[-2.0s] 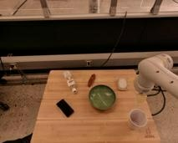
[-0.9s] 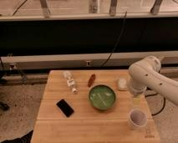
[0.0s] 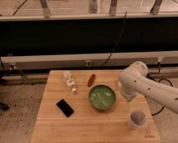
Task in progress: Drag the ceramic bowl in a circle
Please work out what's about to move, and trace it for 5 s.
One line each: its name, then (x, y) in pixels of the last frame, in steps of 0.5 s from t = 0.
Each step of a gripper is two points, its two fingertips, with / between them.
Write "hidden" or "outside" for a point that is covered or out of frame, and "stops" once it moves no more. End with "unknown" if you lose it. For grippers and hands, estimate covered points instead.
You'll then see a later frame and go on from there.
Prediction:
robot's right gripper: (130, 109)/(118, 91) (126, 109)/(113, 92) (121, 110)/(106, 94) (118, 110)/(103, 96) (115, 110)/(100, 96) (113, 111)/(99, 97) (112, 111)/(98, 97) (112, 110)/(98, 97) (111, 110)/(97, 96) stops

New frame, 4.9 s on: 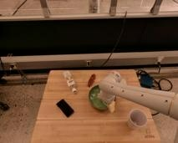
green ceramic bowl: (102, 97) (102, 97) (102, 97) (102, 97) (100, 95) (96, 93) (99, 91) (101, 91) (103, 92) (105, 93) (103, 94)
robot's right gripper: (110, 109)/(97, 96) (110, 109)/(97, 96) (110, 109)/(97, 96) (110, 108)/(97, 95) (107, 105)/(100, 98) (102, 100)/(101, 100) (105, 98)/(105, 97) (112, 99)/(111, 98) (114, 100)/(113, 99) (114, 101)/(113, 100) (110, 102)/(109, 101)

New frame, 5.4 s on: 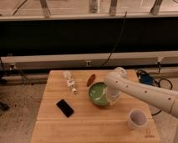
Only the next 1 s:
green ceramic bowl: (102, 94) (97, 95) (98, 94)
robot's right gripper: (110, 102)/(109, 101) (106, 102)/(105, 101) (107, 100)/(106, 100)

